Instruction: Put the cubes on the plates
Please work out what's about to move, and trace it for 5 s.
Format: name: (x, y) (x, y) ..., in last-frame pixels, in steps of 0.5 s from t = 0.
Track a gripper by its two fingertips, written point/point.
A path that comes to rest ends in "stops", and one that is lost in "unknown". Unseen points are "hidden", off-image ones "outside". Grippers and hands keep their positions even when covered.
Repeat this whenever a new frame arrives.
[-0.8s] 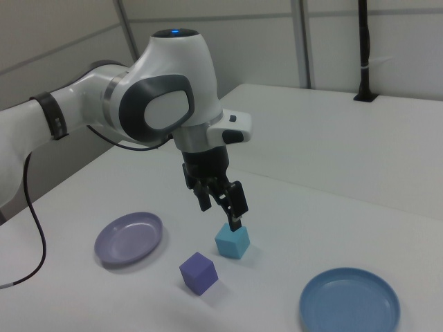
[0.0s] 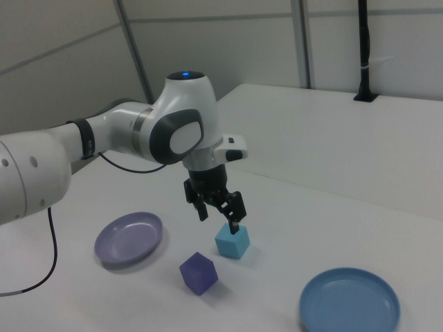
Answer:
light blue cube: (233, 241) (232, 241) (232, 242) (241, 248) (284, 274) (327, 301) (347, 311) (350, 312) stops
gripper: (234, 232)/(206, 221) (237, 248)/(209, 241) (241, 248)/(215, 240) (242, 252)/(223, 245) (283, 232)/(265, 222) (343, 300)/(317, 289) (367, 325)/(336, 313) (357, 299)/(318, 285) (282, 251)/(249, 237) (219, 255)/(191, 242) (201, 274)/(176, 260)

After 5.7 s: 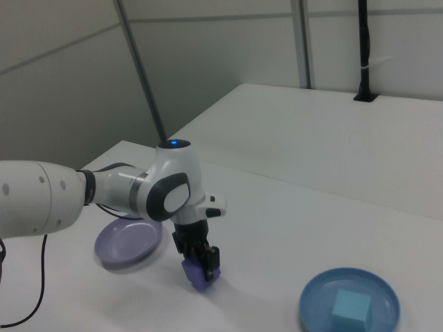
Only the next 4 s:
purple cube: (201, 270) (168, 250) (136, 229) (137, 230) stops
gripper: (209, 279)/(194, 270) (160, 237)/(146, 231) (134, 225)/(123, 222) (139, 231)/(124, 227) (136, 215)/(118, 209) (183, 213)/(162, 204) (213, 225)/(191, 208) (208, 208)/(186, 192) (208, 190)/(185, 174)

